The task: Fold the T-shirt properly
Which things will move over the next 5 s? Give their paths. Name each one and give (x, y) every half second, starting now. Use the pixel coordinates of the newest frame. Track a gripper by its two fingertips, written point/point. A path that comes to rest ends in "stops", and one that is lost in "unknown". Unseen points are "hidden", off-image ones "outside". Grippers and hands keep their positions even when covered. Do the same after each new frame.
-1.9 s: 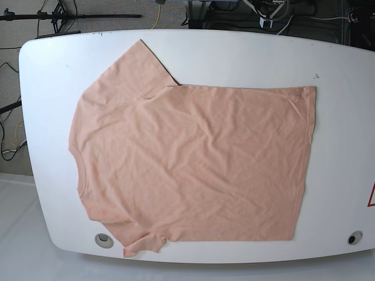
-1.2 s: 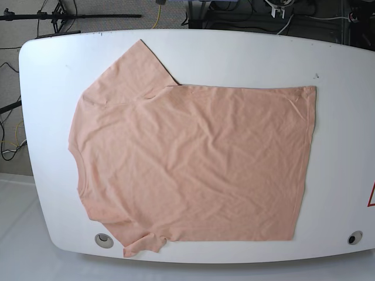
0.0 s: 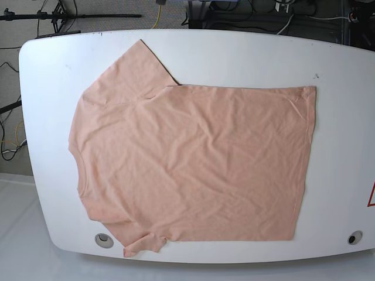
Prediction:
robot's left gripper: (273, 1)/(273, 1) (277, 0)/(277, 0) (289, 1)/(289, 1) outside (309, 12)/(309, 12) (317, 29)/(317, 29) (305, 49)/(305, 49) (303, 60)/(303, 60) (312, 75)/(304, 71) (312, 82)/(304, 79) (315, 83)/(307, 81)
robot's right gripper: outside outside outside outside outside (83, 13)/(83, 13) (69, 44)/(69, 44) (82, 58)/(82, 58) (86, 69)/(80, 69) (89, 73)/(81, 72) (80, 77)/(73, 76)

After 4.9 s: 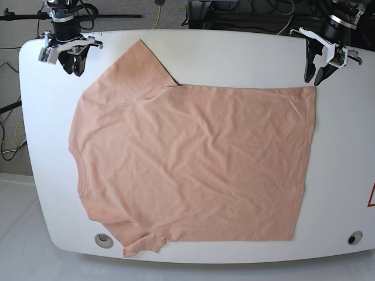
robot's left gripper: (315, 83)/(308, 80) (318, 87)/(307, 82) (316, 87)/(306, 83) (317, 88)/(306, 84) (317, 87)/(307, 83) (318, 87)/(308, 83) (320, 88)/(310, 84) (321, 91)/(311, 88) (331, 95)/(321, 94) (330, 87)/(321, 87) (332, 86)/(325, 88)
robot's right gripper: (81, 76)/(73, 74) (91, 76)/(82, 75) (107, 72)/(96, 70) (102, 73)/(91, 70) (101, 73)/(91, 70) (104, 76)/(96, 72) (113, 79)/(106, 76) (120, 80)/(112, 77) (117, 78)/(112, 76) (114, 76)/(114, 76) (115, 76)/(114, 76)

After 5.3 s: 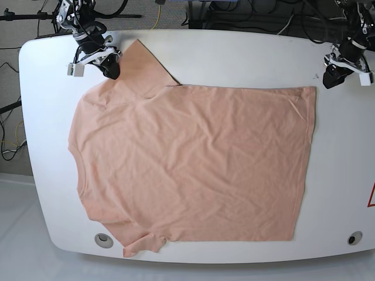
peach T-shirt: (186, 159) (186, 159) (186, 159) (186, 159) (186, 159) (186, 159) (186, 159) (186, 159) (186, 156) (185, 146) (185, 138)
robot's left gripper: (336, 87)/(330, 89) (334, 98)/(328, 100) (330, 94)/(323, 97) (325, 93)/(318, 96) (315, 96)/(308, 98) (309, 96)/(302, 99) (306, 97)/(305, 97) (306, 98)/(306, 98) (308, 95)/(308, 95) (321, 92)/(321, 92) (323, 87)/(323, 87)
robot's right gripper: (115, 76)/(114, 76) (114, 76)/(114, 76) (114, 76)/(114, 76) (114, 76)/(114, 76) (114, 77)/(114, 76) (114, 77)/(114, 77) (115, 77)/(114, 77) (115, 78)/(115, 78) (115, 72)/(115, 72) (105, 64)/(105, 64) (105, 60)/(105, 60)

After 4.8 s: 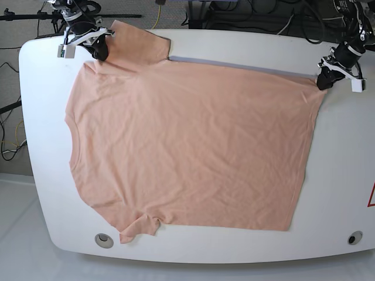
peach T-shirt: (185, 139) (186, 137) (187, 135) (187, 138) (187, 145) (188, 152) (189, 155) (189, 157) (188, 161) stops
robot's left gripper: (324, 89)/(324, 90) (322, 80)/(321, 80) (330, 86)/(330, 86) (332, 88)/(331, 88) (332, 92)/(331, 92) (334, 112)/(333, 112) (336, 114)/(335, 114) (335, 120)/(335, 120) (331, 130)/(331, 130) (324, 135)/(324, 135) (323, 136)/(322, 136)
robot's right gripper: (104, 61)/(104, 61) (100, 58)/(100, 58) (99, 62)/(98, 62) (93, 70)/(92, 70) (92, 83)/(92, 83) (91, 106)/(90, 106) (92, 105)/(92, 104) (92, 113)/(92, 113) (96, 131)/(95, 131) (100, 133)/(99, 133) (102, 136)/(102, 136)

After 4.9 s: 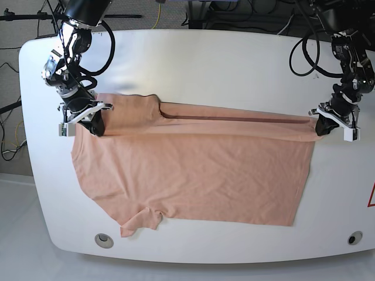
robot's left gripper: (322, 135)/(321, 135) (321, 134)/(321, 134) (327, 132)/(321, 132) (330, 133)/(319, 133) (331, 135)/(320, 135) (331, 135)/(320, 135) (328, 133)/(317, 133) (320, 127)/(308, 126) (313, 123)/(301, 122) stops
robot's right gripper: (101, 135)/(101, 135) (102, 141)/(102, 141) (102, 137)/(100, 137) (109, 141)/(90, 140) (109, 144)/(89, 144) (111, 138)/(90, 140) (94, 134)/(73, 134) (89, 121)/(71, 117) (86, 118)/(68, 114) (90, 114)/(72, 111) (90, 114)/(74, 111)

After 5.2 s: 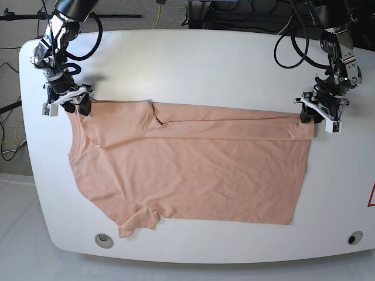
peach T-shirt: (186, 162) (186, 162) (186, 159) (188, 154) (190, 138) (193, 120) (196, 101) stops
robot's left gripper: (314, 122)/(304, 122) (309, 121)/(308, 121) (310, 120)/(309, 120) (311, 114)/(310, 114) (315, 89)/(314, 89) (319, 71)/(318, 71) (325, 58)/(324, 58) (326, 59)/(324, 59) (325, 59)/(324, 59) (333, 59)/(321, 56) (337, 67)/(325, 64)
robot's right gripper: (88, 114)/(75, 111) (83, 111)/(82, 110) (82, 108)/(81, 108) (82, 104)/(81, 104) (81, 81)/(80, 81) (82, 61)/(81, 61) (85, 48)/(84, 48) (85, 45)/(83, 45) (85, 46)/(84, 46) (91, 48)/(78, 48) (85, 48)/(75, 48)

